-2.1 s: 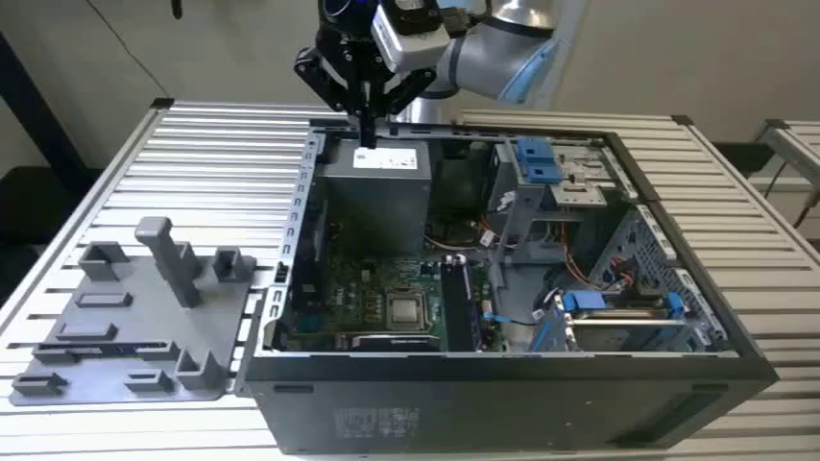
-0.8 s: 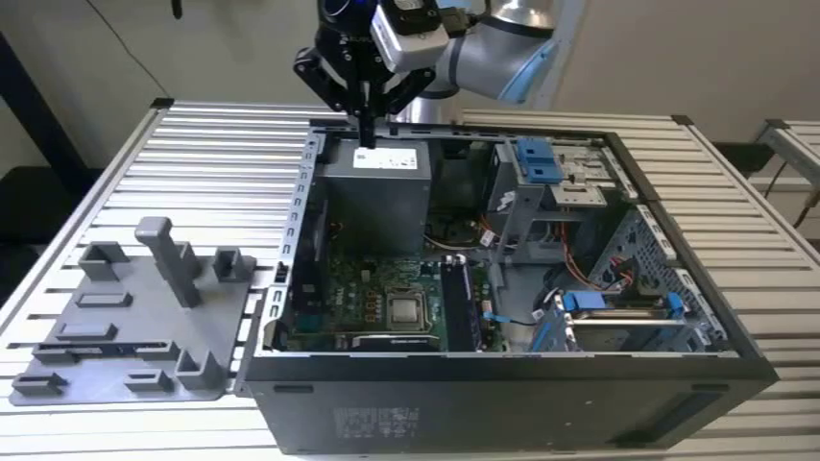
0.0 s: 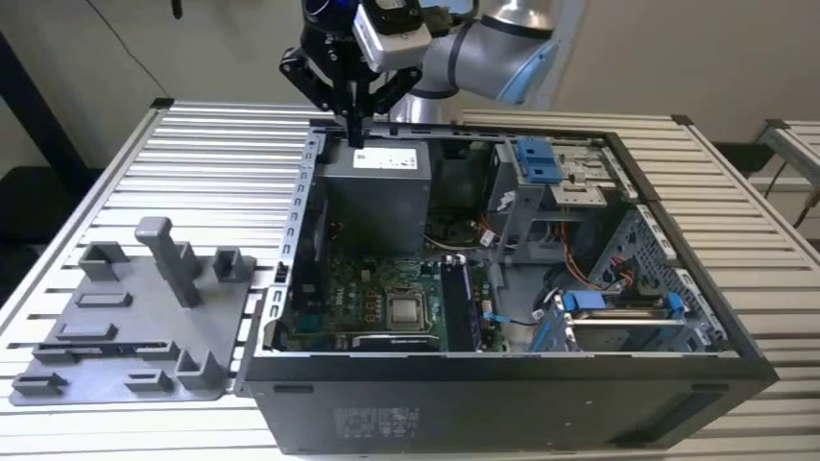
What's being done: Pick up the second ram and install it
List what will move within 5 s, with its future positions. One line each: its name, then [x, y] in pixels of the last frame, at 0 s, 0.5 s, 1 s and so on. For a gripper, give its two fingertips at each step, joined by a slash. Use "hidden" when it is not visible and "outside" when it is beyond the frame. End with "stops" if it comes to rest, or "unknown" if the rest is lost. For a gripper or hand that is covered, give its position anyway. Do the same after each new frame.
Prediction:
gripper: [355, 143]/[354, 143] [344, 143]/[344, 143] [329, 144]/[329, 144] [317, 144]/[317, 144] [305, 145]/[305, 145] [293, 146]/[292, 146] [278, 147]/[277, 147] [263, 149]/[262, 149] [248, 150]/[247, 150] [233, 152]/[232, 152] [217, 154]/[217, 154]

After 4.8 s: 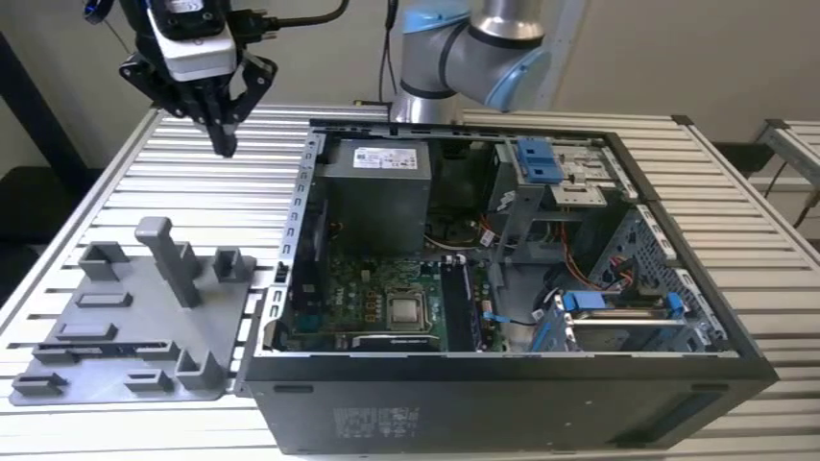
gripper: [224, 153]/[223, 153] [208, 155]/[207, 155] [192, 157]/[191, 157] [175, 159]/[174, 159] [158, 161]/[158, 161] [142, 163]/[142, 163] [125, 165]/[124, 165] [108, 166]/[107, 166] [90, 167]/[90, 167] [73, 168]/[73, 168] [67, 168]/[66, 168]

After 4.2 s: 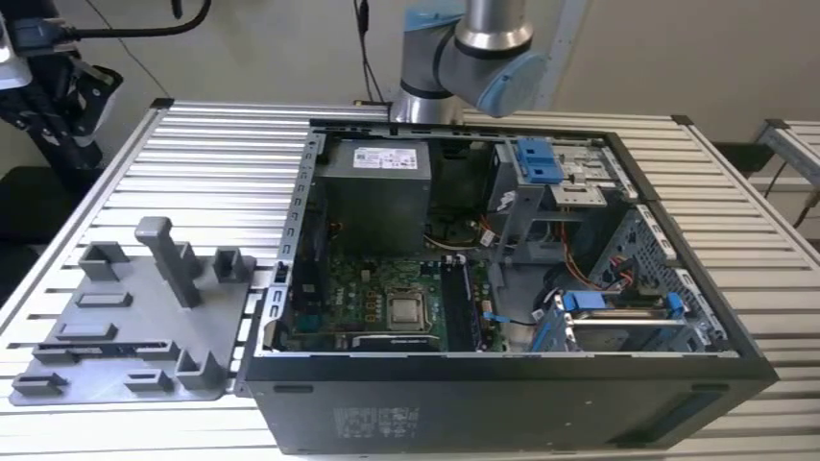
gripper: [83, 168]/[82, 168] [68, 168]/[68, 168] [67, 168]/[66, 168] [63, 172]/[63, 172] [60, 177]/[59, 177] [58, 179]/[58, 179] [57, 180]/[56, 180] [53, 186]/[52, 186] [46, 195]/[45, 195] [36, 205]/[36, 205] [28, 216]/[27, 216]

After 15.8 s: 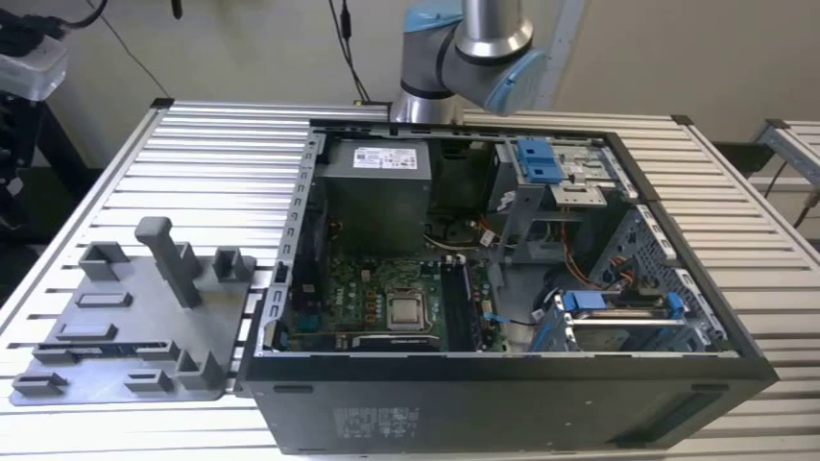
gripper: [9, 228]/[8, 229] [9, 229]/[8, 230] [9, 230]/[9, 231] [11, 232]/[10, 233] [11, 234]/[11, 235] [12, 236]/[12, 236] [16, 237]/[16, 237] [18, 237]/[17, 237] [18, 237]/[17, 238] [18, 237]/[16, 239] [25, 228]/[8, 249]

